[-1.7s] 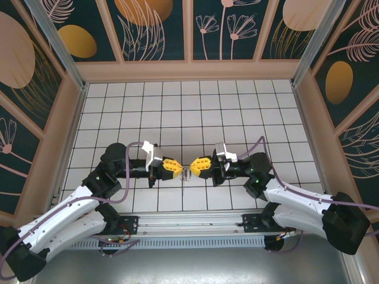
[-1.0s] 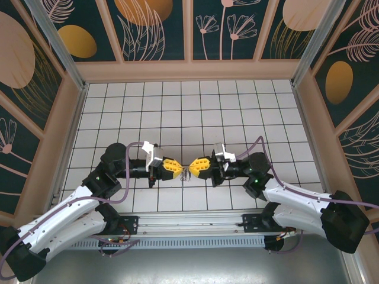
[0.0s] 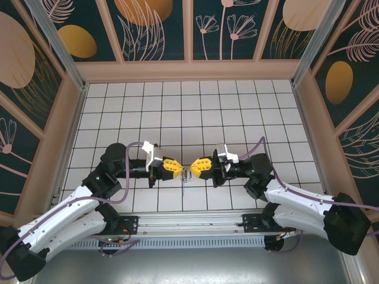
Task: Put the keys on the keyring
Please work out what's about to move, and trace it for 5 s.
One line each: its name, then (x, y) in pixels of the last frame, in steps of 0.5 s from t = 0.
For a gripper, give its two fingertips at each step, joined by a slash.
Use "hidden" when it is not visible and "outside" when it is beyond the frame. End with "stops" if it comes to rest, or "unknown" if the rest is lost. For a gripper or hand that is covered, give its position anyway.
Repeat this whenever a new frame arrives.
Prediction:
robot's right gripper: (191, 167)/(191, 167) (191, 167)/(191, 167) (190, 167)/(190, 167) (190, 167)/(190, 167) (190, 167)/(190, 167) (188, 162)/(188, 162) stops

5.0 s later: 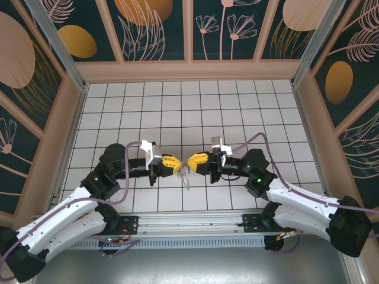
small dark-headed key: (188, 169) (189, 167) (190, 174) stops
robot's right gripper: (189, 161)/(189, 161) (190, 160)/(190, 160) (189, 166)/(189, 166) stops

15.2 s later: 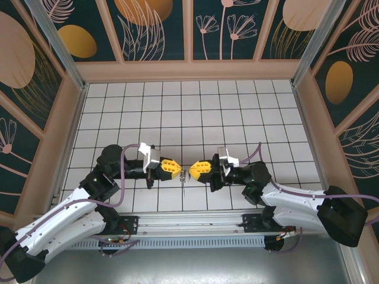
robot's right gripper: (191, 169)/(191, 169) (191, 169)/(191, 169) (190, 169)/(190, 169) (194, 171)/(194, 171) (195, 167)/(195, 167) (198, 164)/(198, 164) (197, 166)/(197, 166) (195, 169)/(195, 169) stops

